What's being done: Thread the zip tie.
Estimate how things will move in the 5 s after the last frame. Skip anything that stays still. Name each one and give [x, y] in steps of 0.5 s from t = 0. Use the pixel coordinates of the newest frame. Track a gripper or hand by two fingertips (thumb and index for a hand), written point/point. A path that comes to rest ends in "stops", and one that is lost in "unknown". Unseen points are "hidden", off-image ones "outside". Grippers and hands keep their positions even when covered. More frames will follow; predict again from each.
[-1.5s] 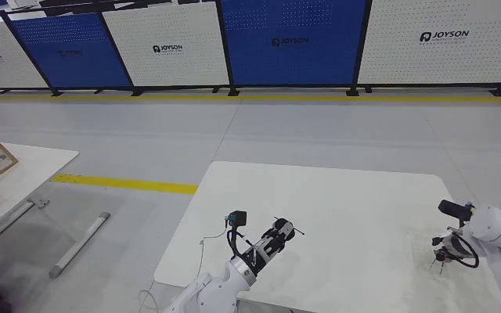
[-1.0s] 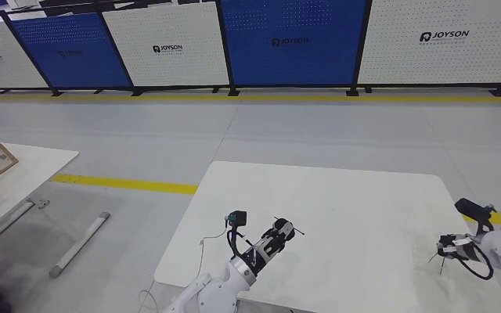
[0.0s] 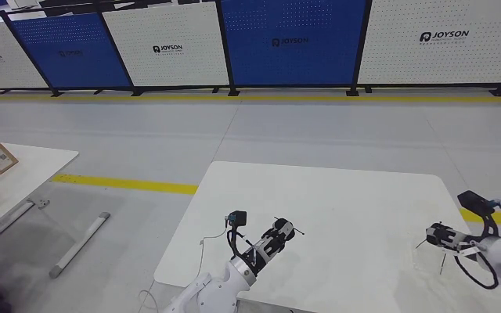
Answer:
black zip tie: [430, 237] [418, 231] [406, 225] [396, 221] [394, 225] [388, 224] [367, 225] [367, 225] [364, 227] [358, 232] [350, 243]
robot's right gripper: [426, 230]/[427, 230] [414, 217]/[414, 217] [399, 217]/[399, 217] [394, 214]/[394, 214] [391, 217]/[391, 217] [386, 215]/[386, 216] [365, 216]/[365, 217] [365, 217]/[365, 217] [365, 217]/[365, 217] [357, 225]/[357, 225] [346, 235]/[346, 236]

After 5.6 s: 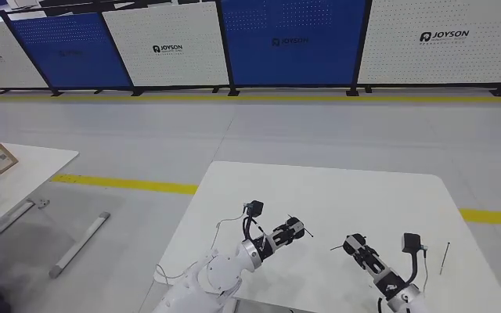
black zip tie: [348, 244] [343, 244] [340, 246] [339, 246] [341, 241] [339, 242] [339, 242] [335, 238] [332, 236] stops
robot's right gripper: [346, 235]/[346, 235] [342, 236]/[342, 236] [341, 237]/[341, 237] [338, 239]/[338, 239] [343, 233]/[343, 233] [340, 234]/[341, 234] [341, 233]/[341, 233] [336, 230]/[336, 231] [334, 228]/[334, 228] [331, 228]/[331, 228] [330, 228]/[330, 228]

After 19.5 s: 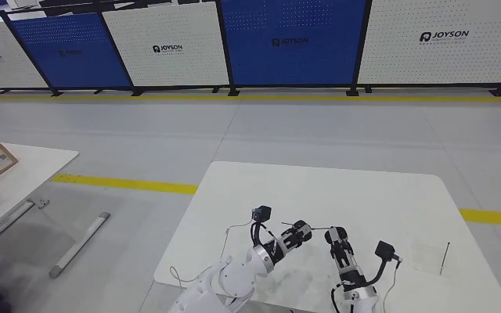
black zip tie: [297, 226] [298, 227] [298, 228] [299, 226] [300, 225] [300, 224] [301, 224] [294, 216] [293, 213] stops
black zip tie: [328, 228] [327, 229] [326, 229] [327, 228] [327, 228] [328, 227] [325, 228] [321, 217] [320, 211] [321, 208] [321, 206]
robot's left gripper: [311, 224]/[312, 224] [312, 224]/[312, 224] [312, 224]/[313, 224] [306, 221]/[311, 220] [306, 219]/[309, 218] [306, 220]/[308, 220] [308, 221]/[308, 221] [298, 209]/[298, 209] [298, 208]/[299, 208] [298, 207]/[298, 207] [297, 204]/[297, 204]
robot's right gripper: [330, 226]/[331, 226] [327, 226]/[327, 226] [328, 226]/[328, 226] [330, 226]/[330, 226] [330, 225]/[330, 225] [331, 225]/[331, 225] [329, 225]/[329, 225] [325, 227]/[337, 235] [324, 227]/[346, 235] [309, 232]/[342, 237] [309, 228]/[345, 226]

